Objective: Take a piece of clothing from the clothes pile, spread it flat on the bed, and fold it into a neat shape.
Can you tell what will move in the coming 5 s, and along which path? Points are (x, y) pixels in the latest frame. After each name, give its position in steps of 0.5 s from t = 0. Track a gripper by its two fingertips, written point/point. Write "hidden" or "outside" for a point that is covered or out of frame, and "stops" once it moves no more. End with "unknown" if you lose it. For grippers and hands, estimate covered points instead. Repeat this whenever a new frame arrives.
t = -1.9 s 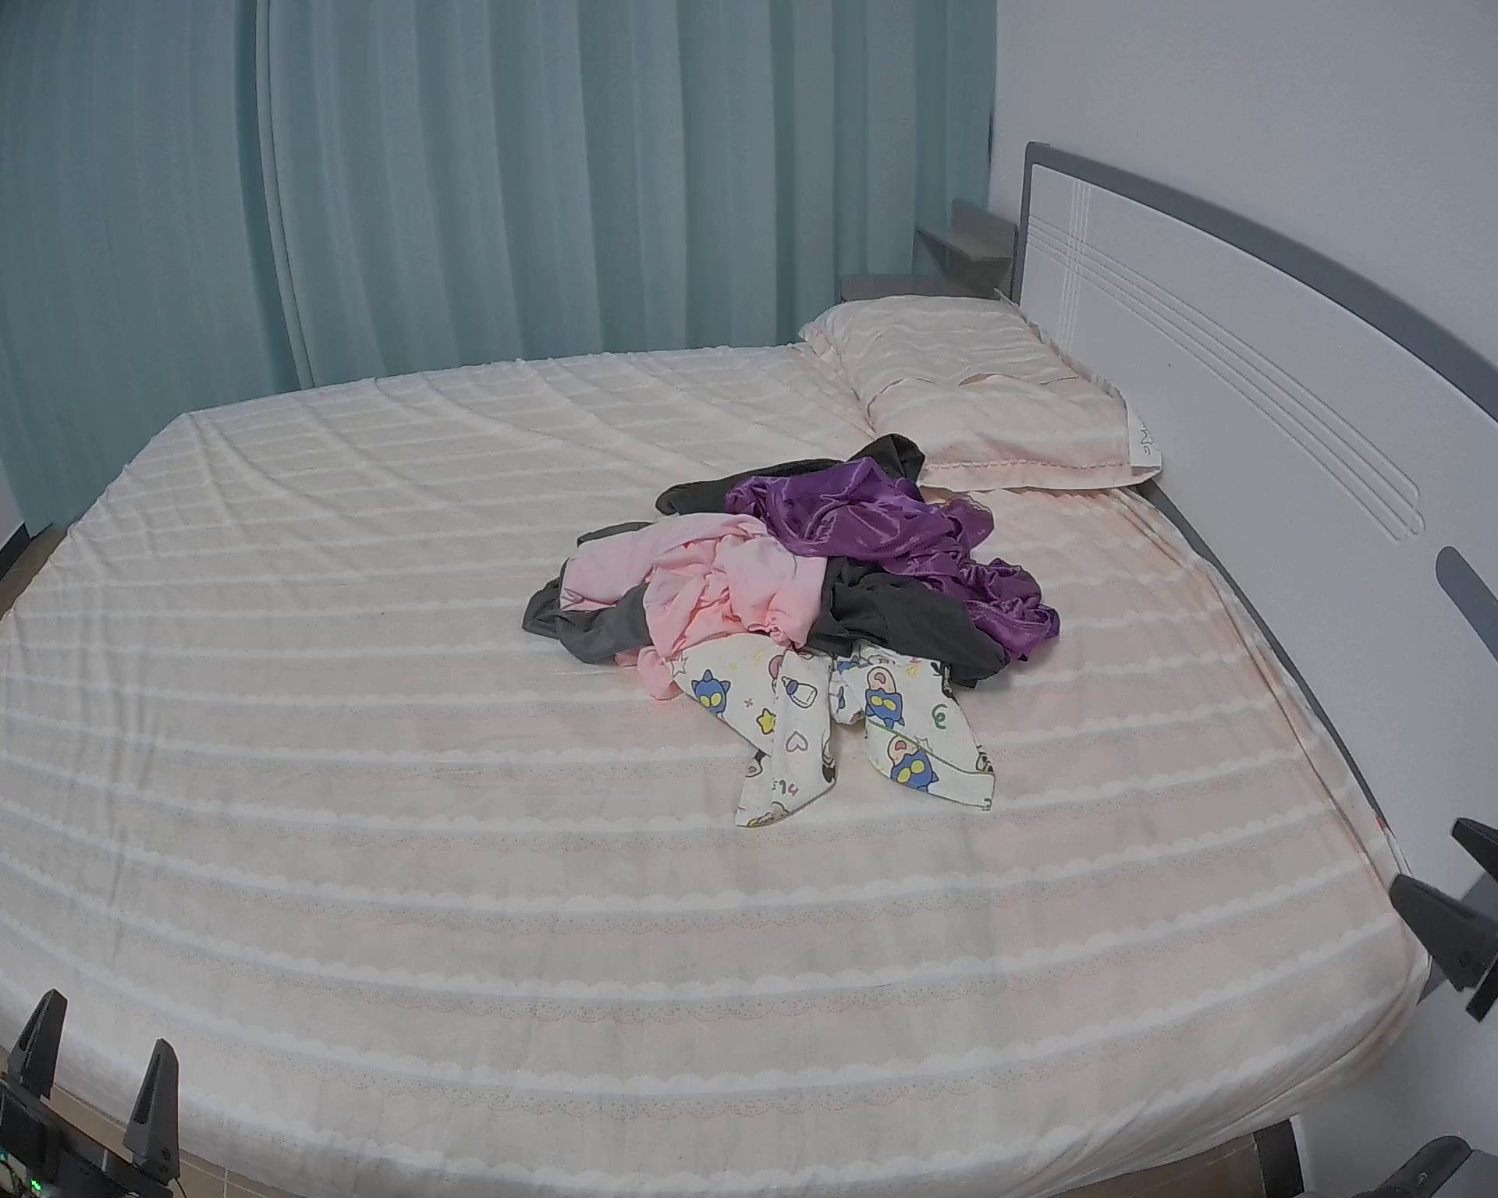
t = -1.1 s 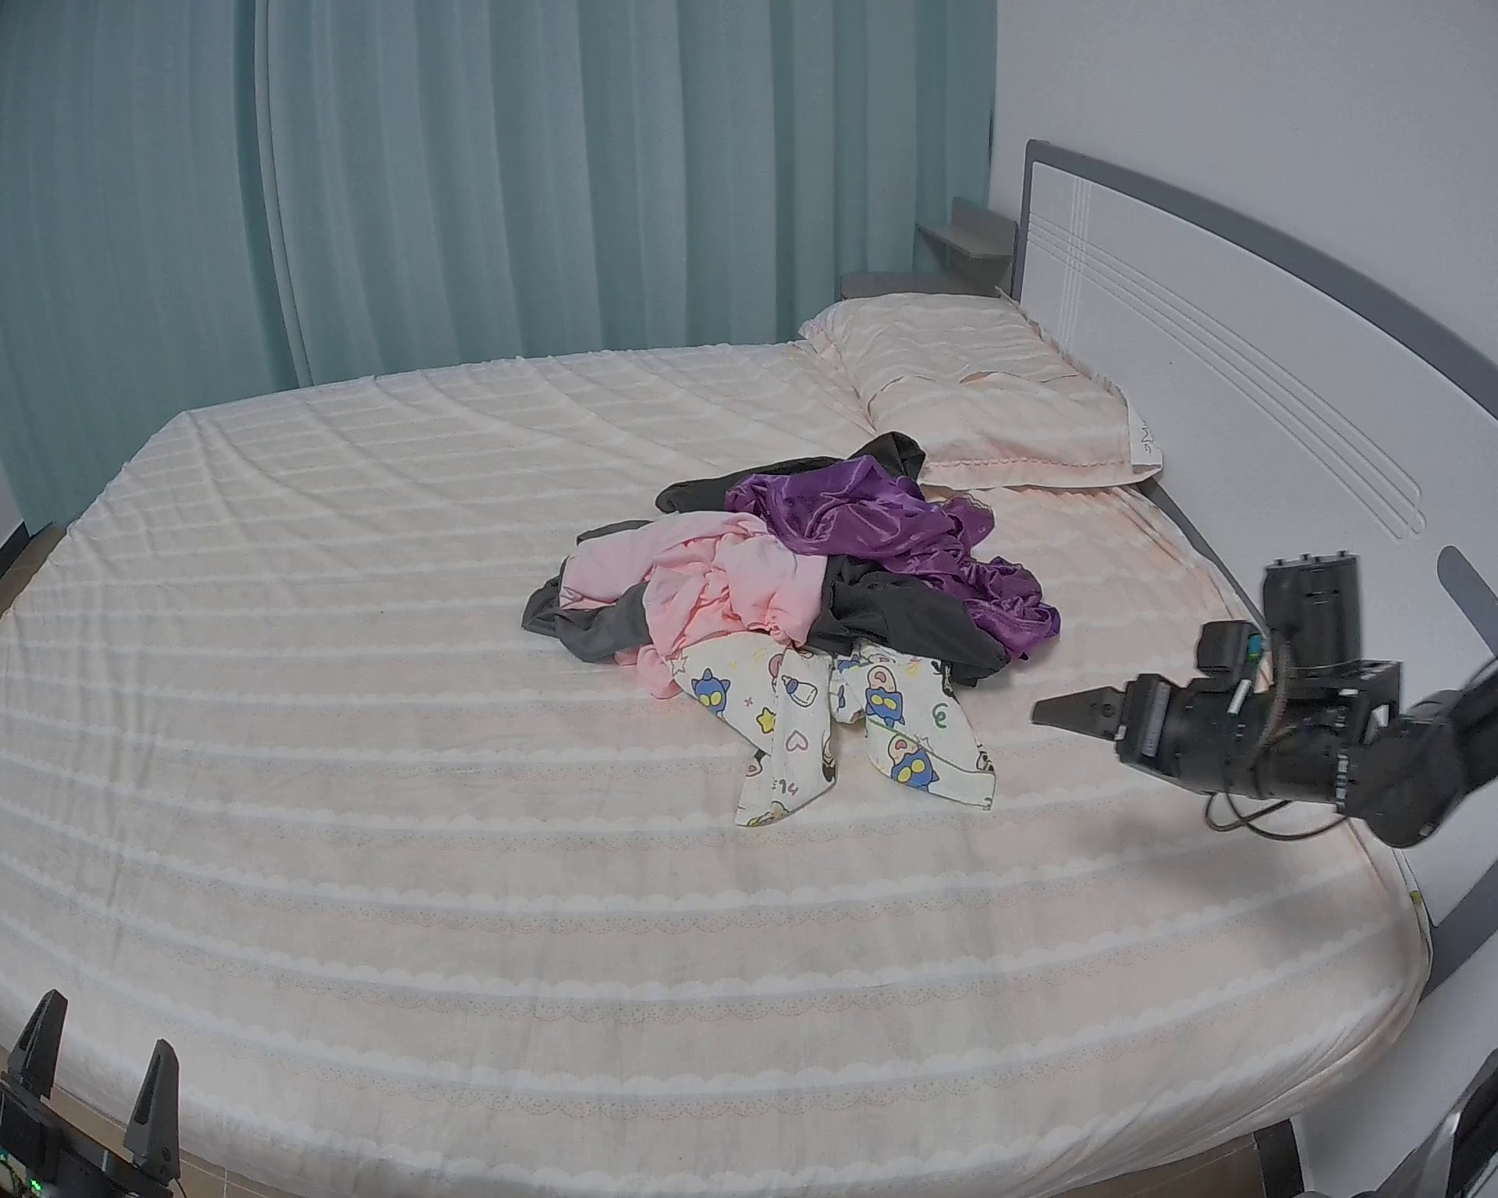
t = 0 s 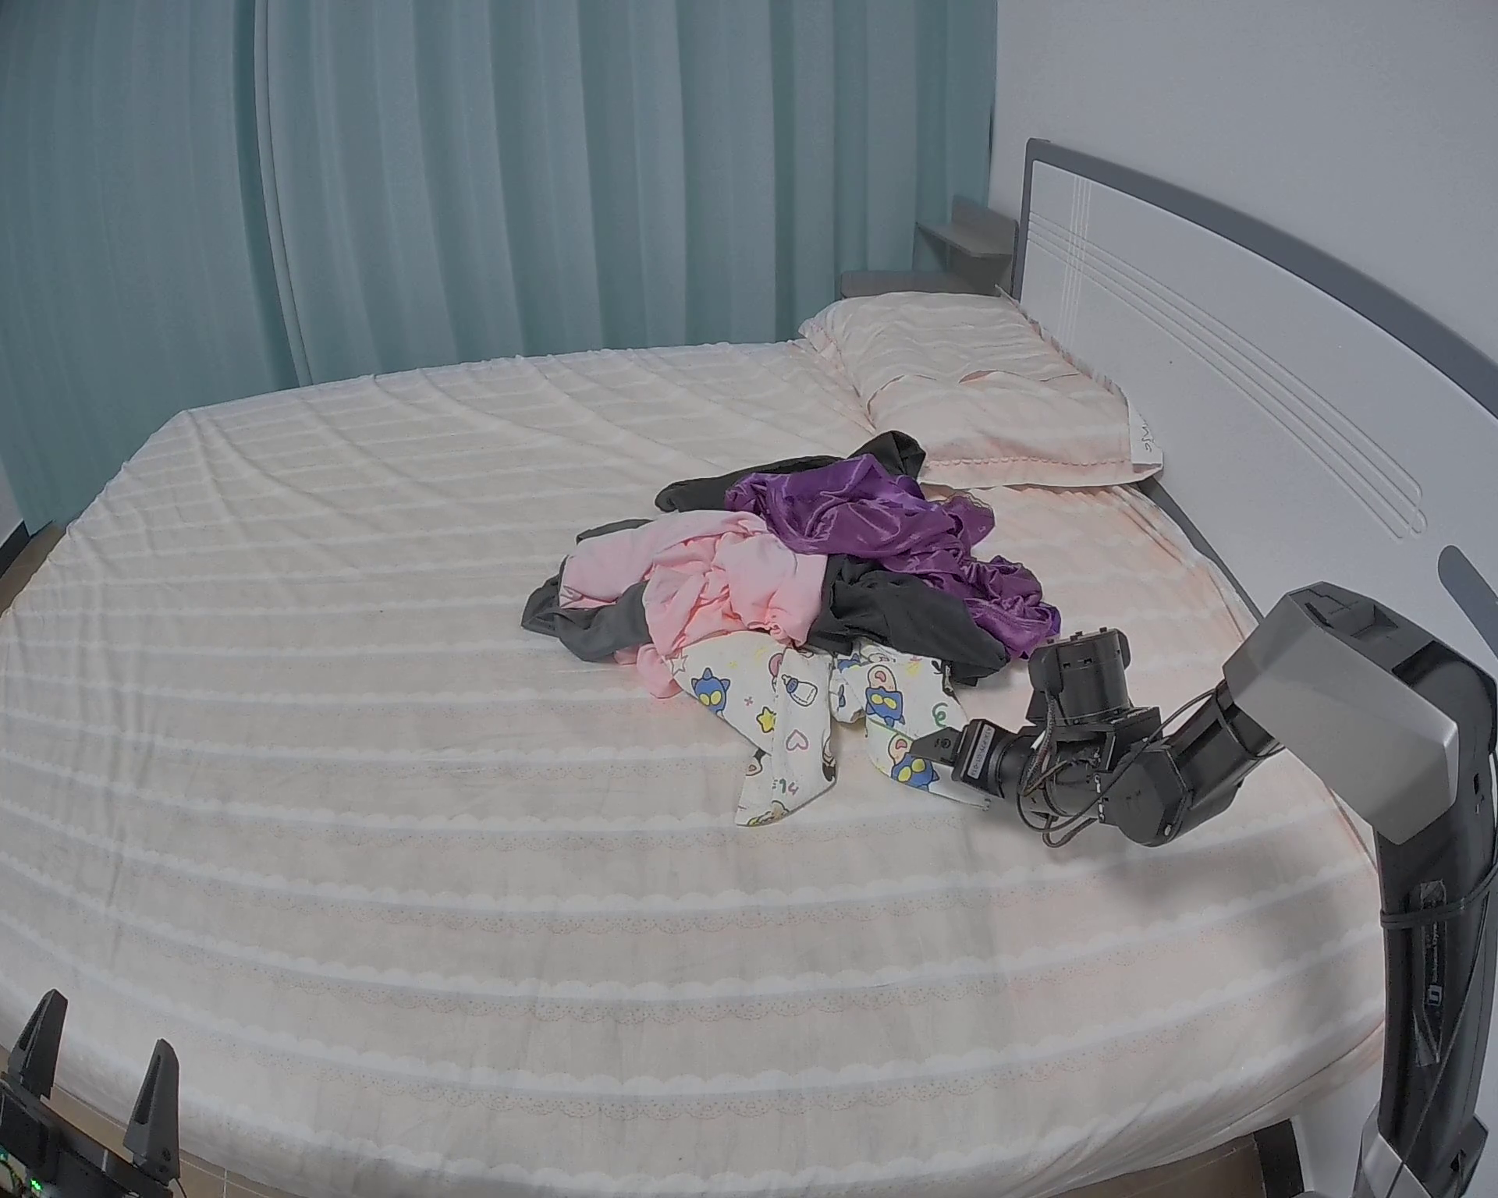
white cartoon-print pajama shirt: (831, 700) (831, 700) (831, 702) (841, 716) (876, 744) (889, 757) (897, 763) stops
robot's left gripper: (61, 995)/(164, 1043) (61, 995)/(164, 1043) (60, 995)/(164, 1043) (61, 995)/(164, 1043) (60, 991)/(167, 1046) (66, 887)/(173, 979) (285, 834)/(397, 914) (553, 842)/(670, 882) (721, 811)/(830, 825) (749, 807)/(842, 816) (750, 821)/(756, 821)
robot's right gripper: (917, 748)/(997, 785) (870, 721)/(951, 756) (917, 747)/(922, 749) (958, 800)/(963, 803) (1044, 877)/(1049, 879) (1102, 883)/(1106, 885) (1126, 877)/(1129, 879) (1132, 876)/(1135, 877) (1134, 860)/(1137, 861) (1135, 832)/(1138, 834) (1151, 826)/(1154, 828)

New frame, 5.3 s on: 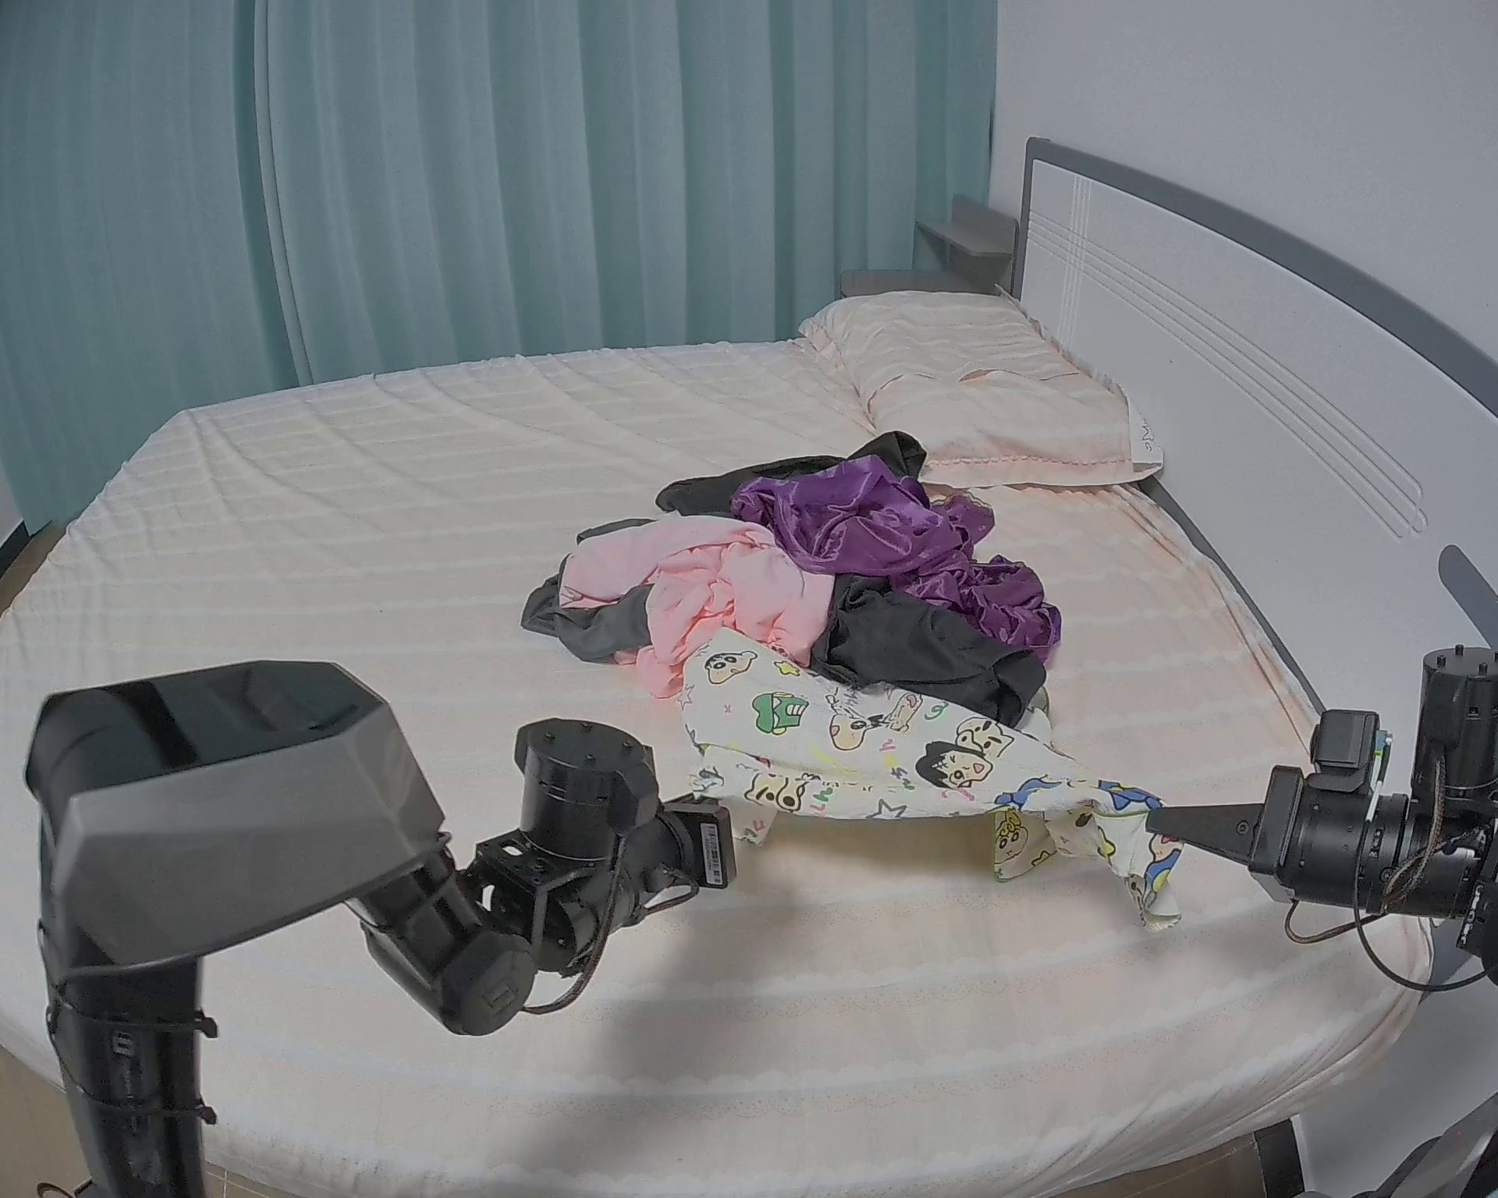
white cartoon-print pajama shirt: (894, 756) (877, 753) (860, 750) (843, 746) (854, 737) (857, 732) (854, 728) (851, 725) (842, 724) (829, 725) (829, 758)
robot's left gripper: (700, 797)/(706, 797) (600, 613)/(607, 611) (550, 505)/(559, 502) (575, 661)/(583, 658) (563, 714)/(570, 712) (557, 714)/(564, 711) (539, 696)/(547, 693) (518, 673)/(525, 670) (496, 645)/(503, 641) (482, 630)/(489, 626) (478, 659)/(486, 655)
robot's right gripper: (1152, 815)/(1155, 818) (1149, 600)/(1152, 604) (1122, 501)/(1125, 505) (1072, 621)/(1075, 625) (1075, 627)/(1078, 631) (1082, 626)/(1085, 630) (1084, 602)/(1086, 606) (1050, 551)/(1053, 556) (1035, 522)/(1038, 527) (1037, 506)/(1040, 511) (1048, 537)/(1051, 541)

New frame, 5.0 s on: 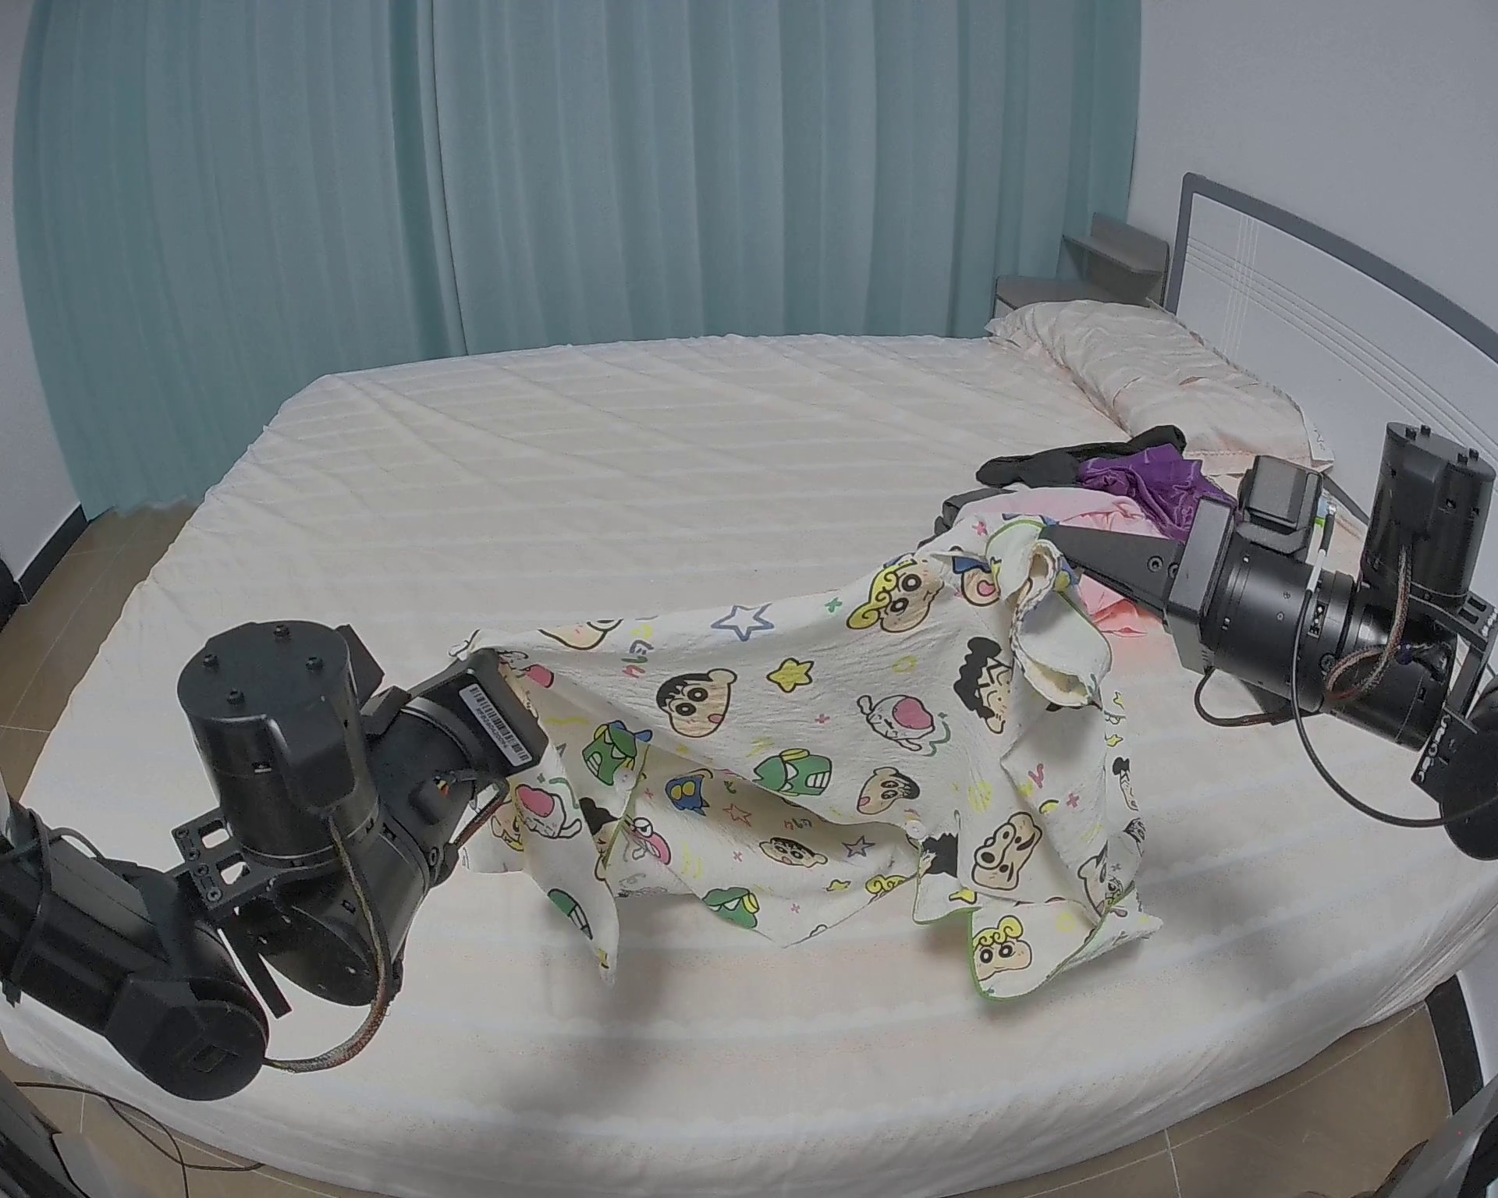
white cartoon-print pajama shirt: (829, 758) (834, 753) (838, 692) (863, 652) (944, 704) (1026, 756) (1057, 781) (1055, 789) (1057, 782) (1054, 739) (1040, 697)
robot's left gripper: (478, 659)/(486, 655) (487, 668)/(494, 664) (460, 640)/(467, 636) (336, 430)/(343, 424) (369, 404)/(377, 398) (527, 583)/(534, 579) (693, 798)/(699, 796) (721, 869)/(829, 839) (798, 903)/(896, 876) (802, 912)/(896, 879) (833, 887)/(889, 858)
robot's right gripper: (1048, 537)/(1051, 541) (1067, 582)/(1070, 586) (1171, 500)/(1171, 506) (1328, 218)/(1325, 227) (1198, 241)/(1199, 248) (1106, 300)/(1108, 307) (1105, 315)/(1108, 322) (1105, 338)/(1108, 344) (1105, 336)/(1107, 342) (1114, 205)/(1116, 213) (1116, 170)/(1117, 178)

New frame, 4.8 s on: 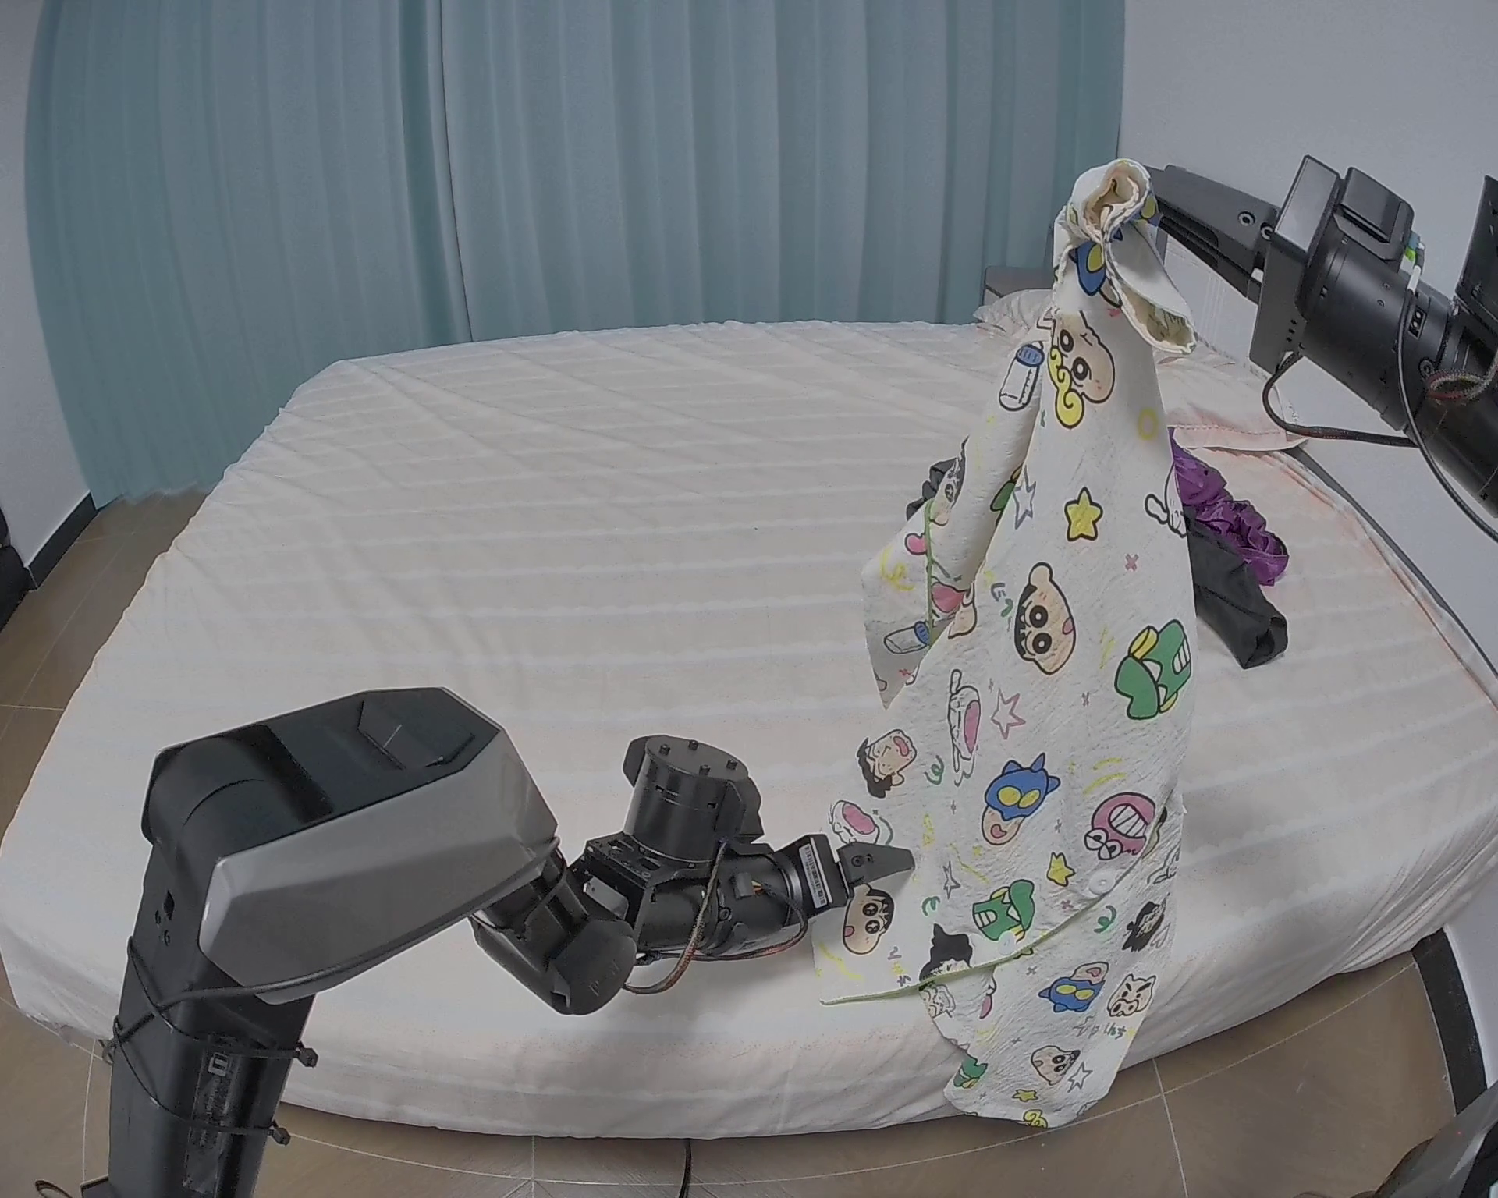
white cartoon-print pajama shirt: (1042, 700) (1037, 693) (1011, 718) (899, 704) (796, 671) (792, 707) (789, 736) (791, 748) (791, 789) (785, 828) (768, 861)
robot's left gripper: (815, 901)/(904, 858) (844, 869)/(849, 866) (726, 771)/(730, 767) (533, 614)/(537, 608) (386, 462)/(389, 455) (367, 460)/(371, 453) (418, 546)/(423, 540) (446, 553)/(451, 546) (471, 541)/(475, 535) (507, 587)/(511, 582) (466, 602)/(533, 518)
robot's right gripper: (1121, 173)/(1122, 181) (1114, 183)/(1115, 191) (1119, 232)/(1121, 239) (1127, 269)/(1130, 275) (1139, 299)/(1142, 305) (1138, 338)/(1141, 344) (1128, 412)/(1131, 417) (1116, 418)/(1119, 424) (1093, 407)/(1096, 412) (1052, 463)/(1056, 467) (1002, 440)/(1064, 512)

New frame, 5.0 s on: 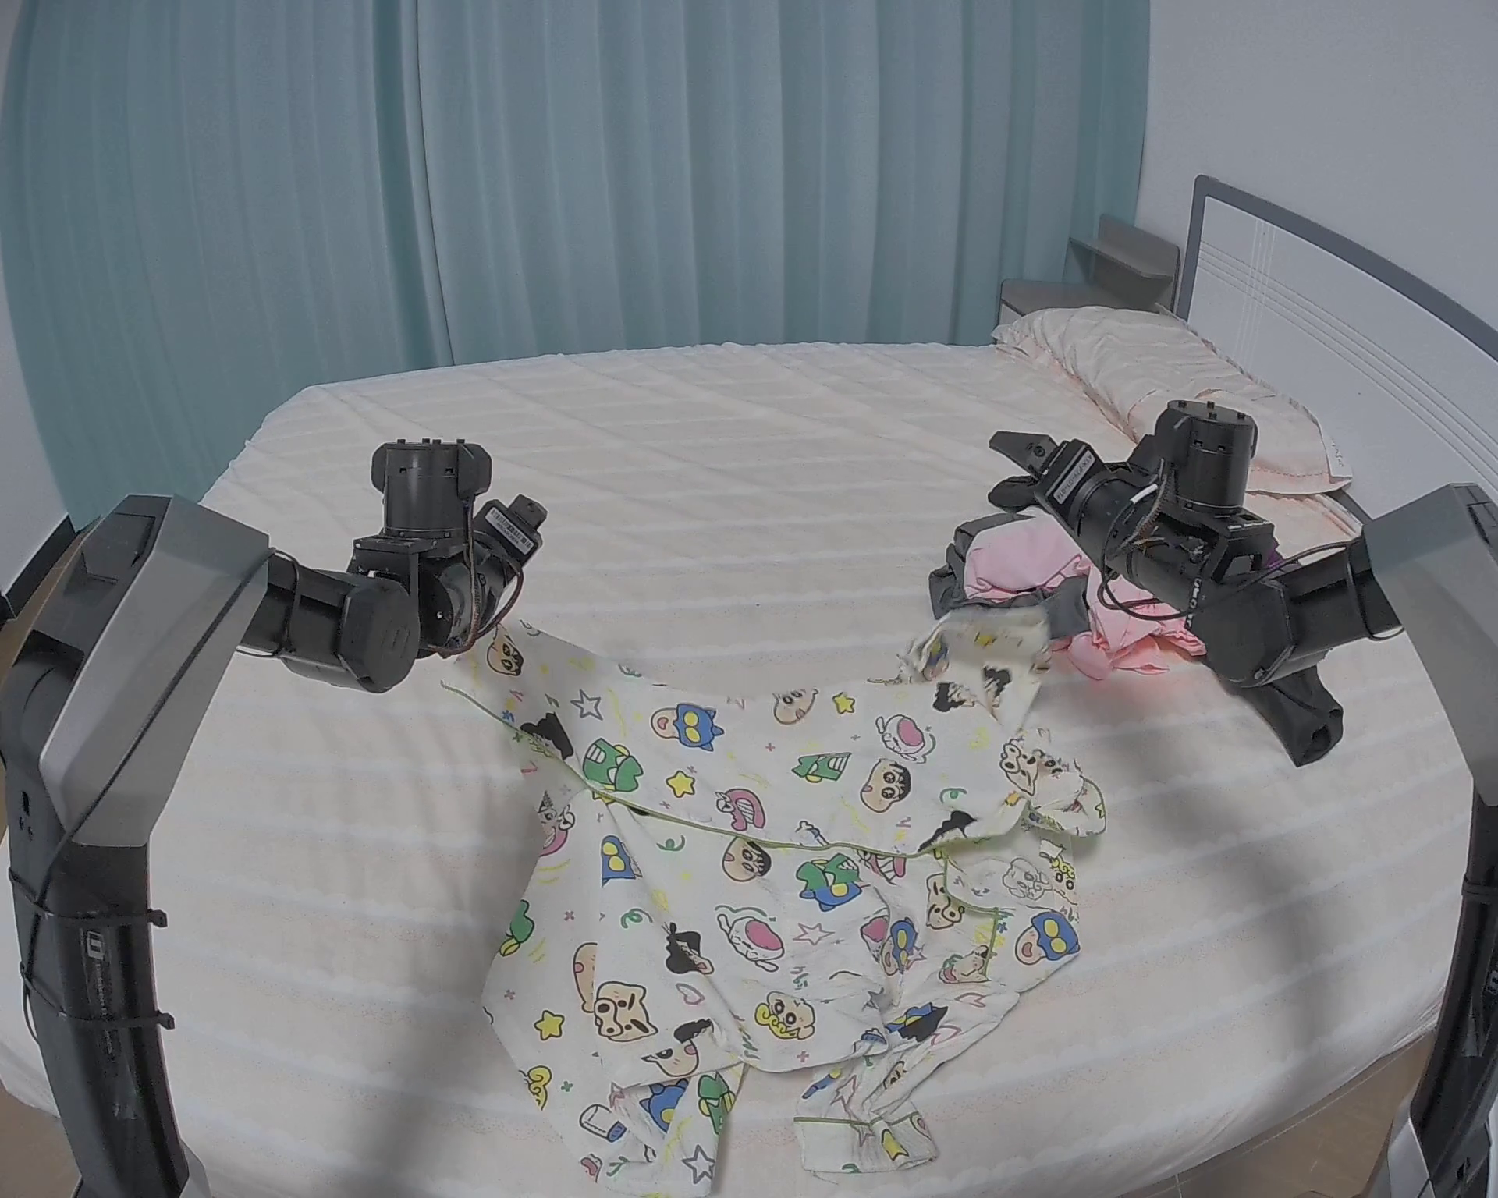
white cartoon-print pajama shirt: (768, 861) (752, 849) (741, 845) (744, 854) (744, 854) (744, 854) (745, 854) (747, 854) (799, 874) (810, 879) (810, 882)
robot's left gripper: (466, 602)/(533, 518) (423, 620)/(486, 542) (416, 631)/(483, 553) (391, 690)/(457, 610) (372, 752)/(432, 664) (385, 764)/(438, 662) (393, 816)/(445, 702) (401, 836)/(444, 718) (431, 890)/(483, 779) (444, 969)/(515, 877) (437, 1030)/(527, 968)
robot's right gripper: (1002, 440)/(1064, 512) (1015, 523)/(1077, 589) (1064, 653)/(1128, 713) (1088, 760)/(1154, 808) (1079, 833)/(1147, 865) (1041, 849)/(1110, 877) (1009, 823)/(1070, 865) (1061, 856)/(1064, 859) (1167, 808)/(1170, 811) (1195, 791)/(1221, 818) (1156, 830)/(1207, 886)

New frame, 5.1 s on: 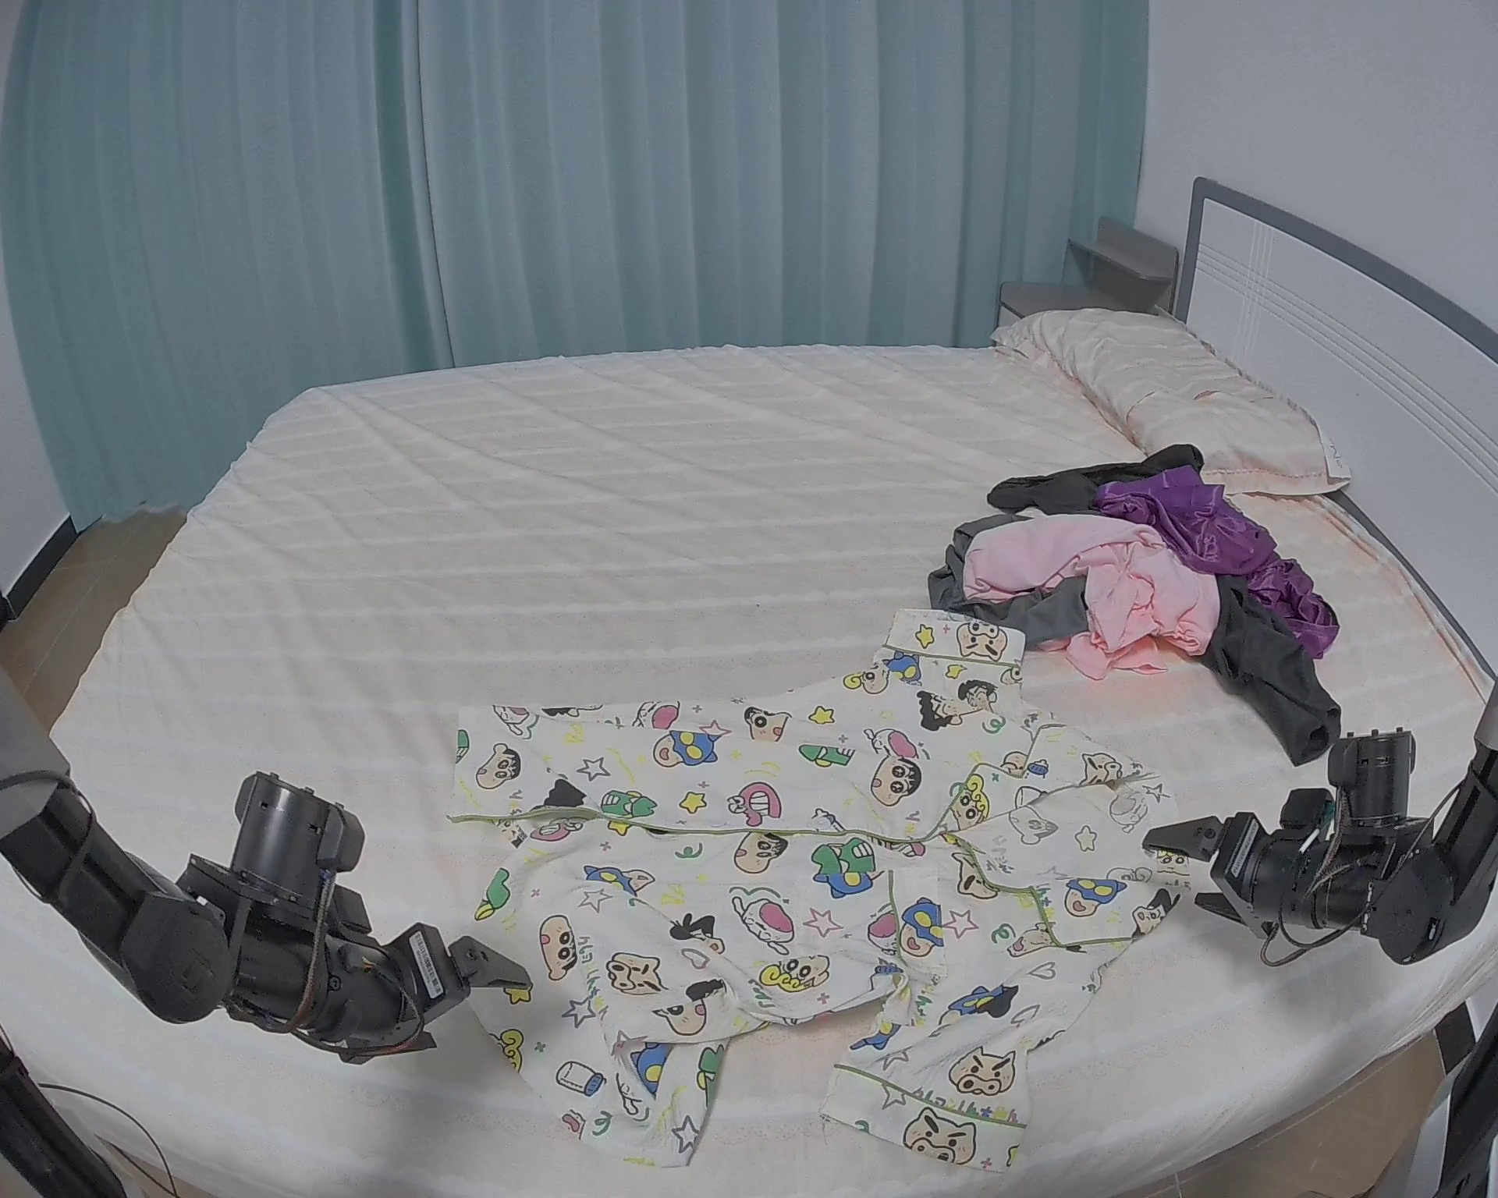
robot's left gripper: (433, 1040)/(526, 982) (468, 1030)/(563, 975) (475, 1009)/(544, 967) (405, 891)/(410, 887) (380, 781)/(403, 760) (351, 867)/(419, 793) (351, 936)/(418, 856) (376, 986)/(454, 917) (406, 1028)/(497, 972) (458, 1060)/(561, 1013) (454, 1022)/(547, 962)
robot's right gripper: (1150, 839)/(1200, 897) (1139, 845)/(1186, 903) (1129, 858)/(1177, 915) (1120, 869)/(1170, 923) (1039, 982)/(1107, 1015) (972, 1090)/(1054, 1098) (956, 1100)/(1027, 1101) (1011, 1096)/(1017, 1096) (1113, 1107)/(1118, 1107) (1173, 1081)/(1178, 1081) (1145, 1091)/(1220, 1086)

